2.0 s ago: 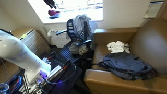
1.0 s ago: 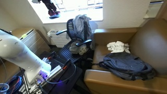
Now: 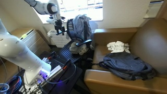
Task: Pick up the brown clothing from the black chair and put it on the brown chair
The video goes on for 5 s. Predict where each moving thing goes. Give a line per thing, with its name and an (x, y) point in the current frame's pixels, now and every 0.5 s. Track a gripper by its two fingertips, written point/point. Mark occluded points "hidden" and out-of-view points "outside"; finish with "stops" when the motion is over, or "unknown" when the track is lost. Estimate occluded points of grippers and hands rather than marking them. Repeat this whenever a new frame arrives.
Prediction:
light blue shirt: (82, 25) (82, 25) (82, 25) (82, 25) (82, 25) (82, 25) (82, 25) (82, 25) (82, 25) (83, 25) (87, 28)
gripper: (63, 35)/(59, 34) (67, 35)/(63, 34) (68, 34)/(66, 33) (71, 39)/(67, 39) (75, 47)/(70, 48) (75, 47)/(71, 47) (77, 47)/(73, 46) (78, 49)/(75, 48) (77, 50)/(76, 49) (75, 49)/(75, 49) (74, 40)/(74, 40)

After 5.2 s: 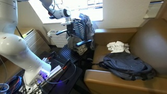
khaki brown clothing: (77, 45) (72, 41) (67, 37) (68, 38) (71, 33) (75, 19) (85, 17) (97, 16) (130, 24) (127, 36) (119, 47)
light blue shirt: (88, 30) (89, 52) hidden hidden hidden hidden hidden hidden hidden hidden hidden
gripper: (72, 37)/(72, 37) (65, 30)/(64, 30) (58, 22)/(58, 22) (59, 22)/(58, 21) (63, 17)/(63, 17) outside outside outside outside outside (124, 16)/(124, 15)

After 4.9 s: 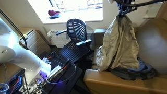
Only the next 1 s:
khaki brown clothing: (119, 47) (119, 49) (116, 56)
gripper: (122, 17)/(121, 17) (134, 8)/(131, 6) (123, 11)/(118, 7)

